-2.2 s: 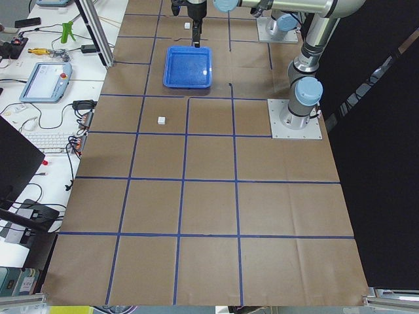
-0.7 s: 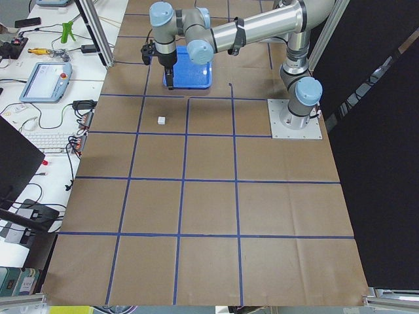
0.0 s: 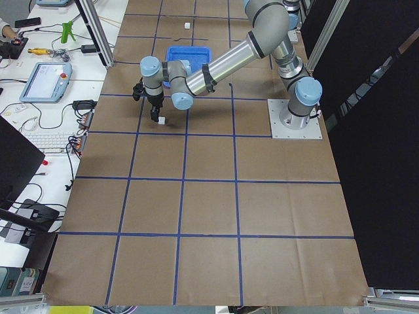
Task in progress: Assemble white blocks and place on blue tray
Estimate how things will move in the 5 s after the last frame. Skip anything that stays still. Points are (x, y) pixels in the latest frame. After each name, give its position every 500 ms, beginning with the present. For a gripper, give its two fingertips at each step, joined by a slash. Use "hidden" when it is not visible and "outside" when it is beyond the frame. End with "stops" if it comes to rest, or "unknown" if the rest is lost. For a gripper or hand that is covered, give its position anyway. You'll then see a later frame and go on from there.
small white block: (162, 120) (162, 120) (162, 115) (163, 99) (171, 80) (176, 74) (182, 68) (186, 68) (190, 69) stops
robot's left gripper: (157, 120)/(160, 106) (159, 124)/(162, 113) (160, 123)/(162, 117) (161, 104)/(163, 99) (169, 82)/(174, 79) (174, 73)/(180, 72) (182, 67)/(188, 68) (187, 68)/(193, 68) (188, 69)/(193, 69) (188, 70)/(194, 70) (181, 65)/(195, 66)
robot's right gripper: outside outside outside outside outside (196, 2)/(182, 2) (195, 13)/(182, 11) (194, 20)/(182, 18) (195, 22)/(183, 21) (196, 24)/(184, 24) (196, 25)/(184, 24)

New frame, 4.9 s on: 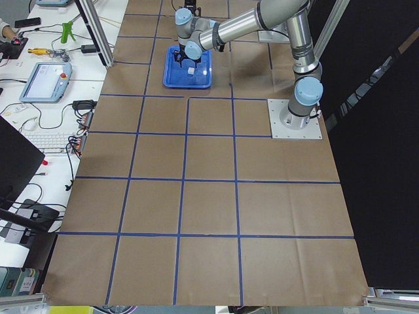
small white block: hidden hidden hidden hidden (188, 20) (187, 29) (186, 38) (187, 47) (189, 54) (191, 61) (192, 64)
robot's left gripper: (183, 67)/(196, 68) (175, 59)/(191, 58) (184, 52)/(201, 46) (196, 52)/(207, 42) (210, 50)/(214, 37) (210, 48)/(212, 35) (208, 46)/(210, 33) (209, 45)/(211, 32) (208, 47)/(210, 34) (207, 47)/(209, 33) (203, 49)/(205, 36)
robot's right gripper: (196, 25)/(184, 24) (193, 26)/(186, 25) (191, 25)/(187, 25) (190, 18)/(185, 18) (194, 26)/(188, 26) (194, 35)/(188, 35) (191, 40)/(185, 39) (189, 50)/(184, 49) (193, 59)/(187, 58) (195, 63)/(189, 62) (196, 65)/(190, 64)

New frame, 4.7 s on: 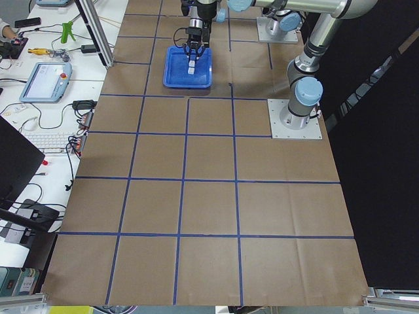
robot's left gripper: (206, 48)/(208, 34) (202, 49)/(204, 36) (200, 48)/(202, 35) (198, 49)/(200, 36) (199, 51)/(202, 37) (202, 51)/(205, 38) (204, 50)/(206, 37) (211, 37)/(214, 26) (213, 31)/(217, 21) (197, 32)/(201, 21) (192, 40)/(195, 29)

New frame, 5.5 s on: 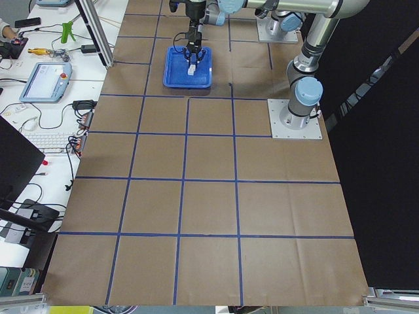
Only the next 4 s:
robot's right gripper: (196, 68)/(190, 67) (197, 68)/(189, 67) (195, 68)/(187, 67) (194, 66)/(186, 65) (194, 54)/(180, 51) (199, 29)/(187, 25) (198, 3)/outside outside outside

